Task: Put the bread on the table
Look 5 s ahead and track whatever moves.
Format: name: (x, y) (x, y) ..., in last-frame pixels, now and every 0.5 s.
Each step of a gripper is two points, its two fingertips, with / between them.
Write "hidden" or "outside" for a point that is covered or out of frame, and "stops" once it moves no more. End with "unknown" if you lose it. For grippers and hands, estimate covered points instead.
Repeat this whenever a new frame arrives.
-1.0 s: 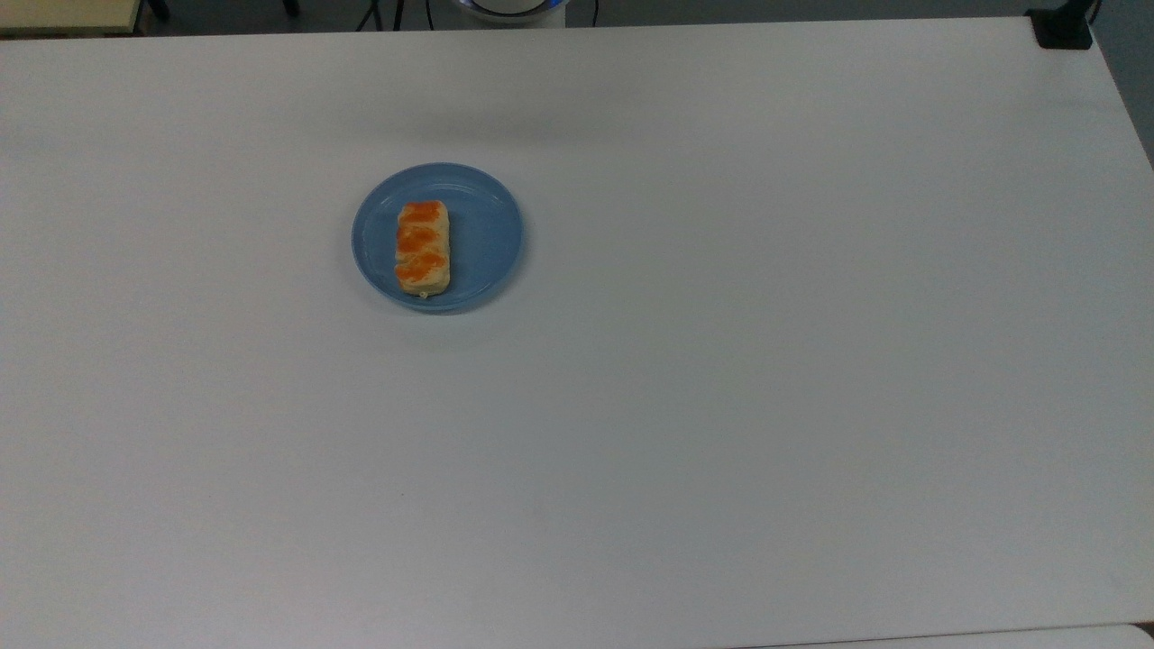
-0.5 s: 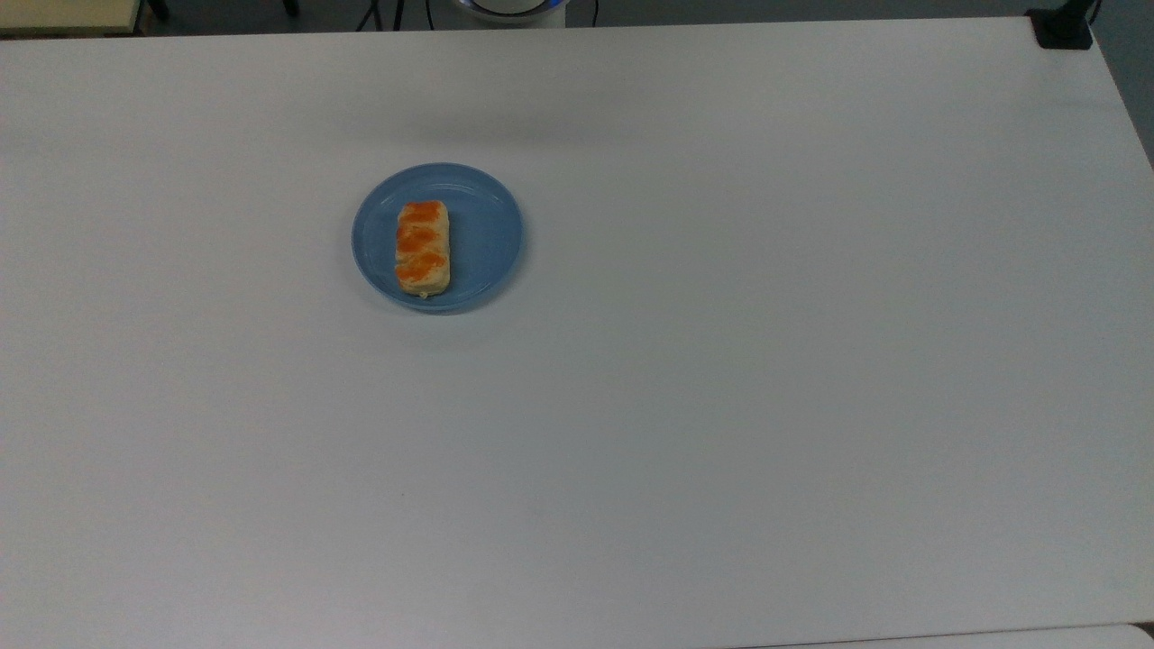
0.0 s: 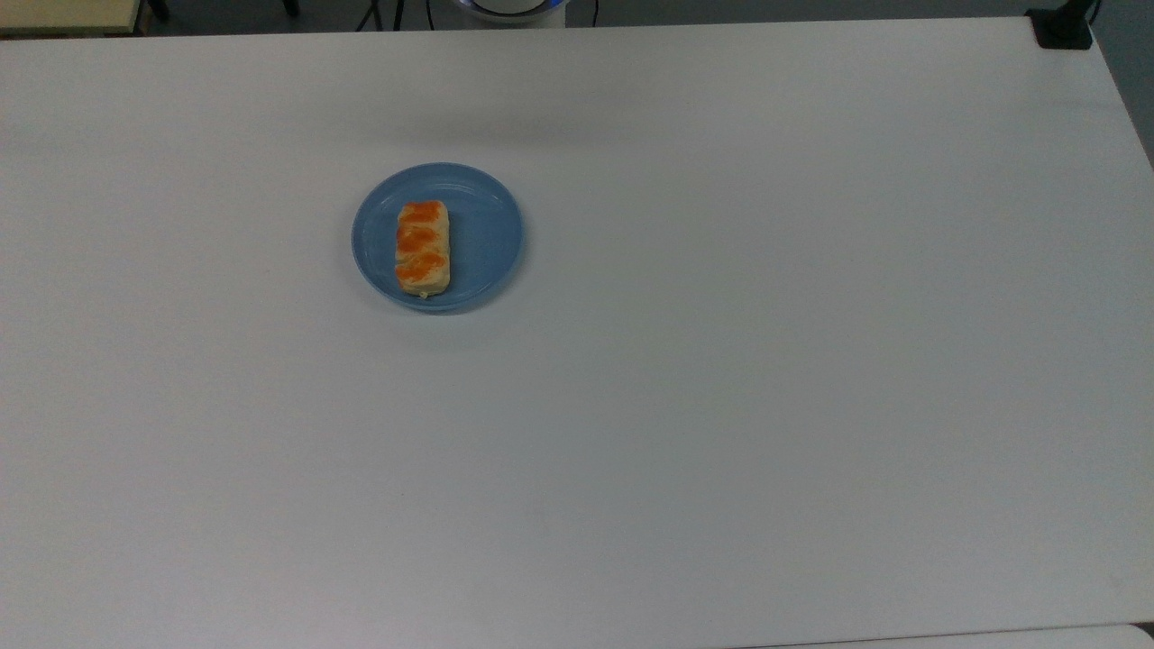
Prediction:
golden bread roll: (422, 249) (422, 249) (422, 249) (422, 249) (422, 249) (415, 251) (336, 245) (235, 255) (164, 264) (135, 267) (133, 267)
gripper: outside (260, 20)/(358, 16) (341, 153)/(426, 156) (383, 220)/(460, 223) (387, 235)/(453, 239) (393, 240)/(433, 243) (314, 231)/(356, 235) (215, 240)/(258, 245) (115, 243)/(157, 249) (88, 241)/(169, 252) (69, 221)/(153, 240)

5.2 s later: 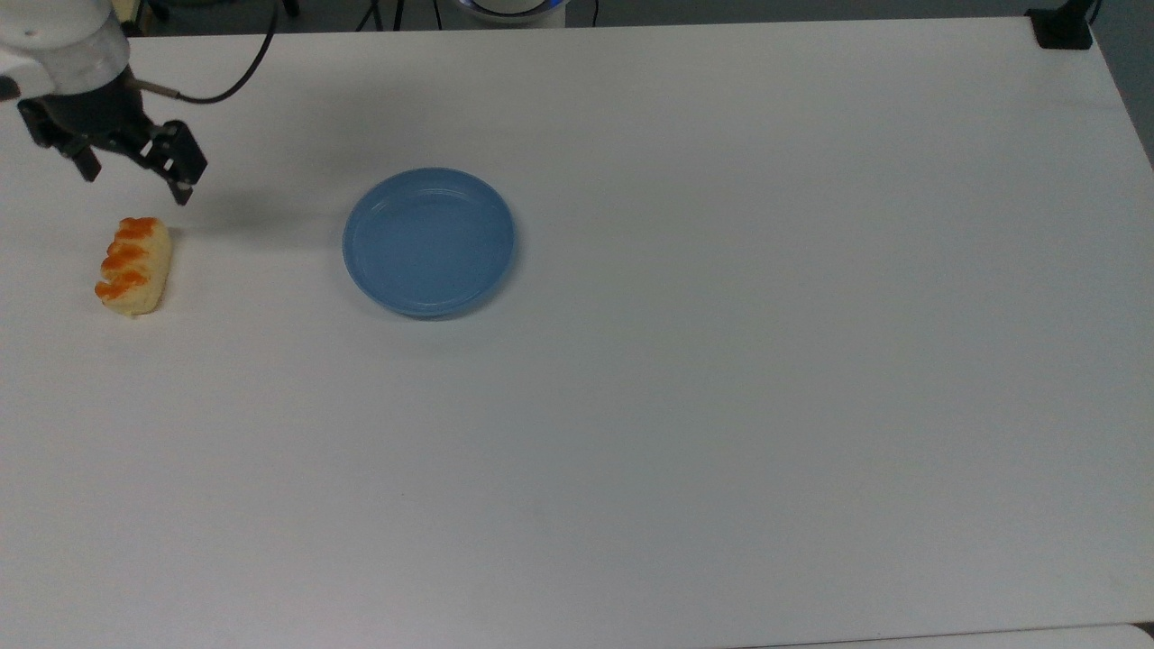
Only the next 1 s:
gripper: (98, 175)/(184, 197) (215, 42)/(304, 70) (317, 27)/(413, 44)

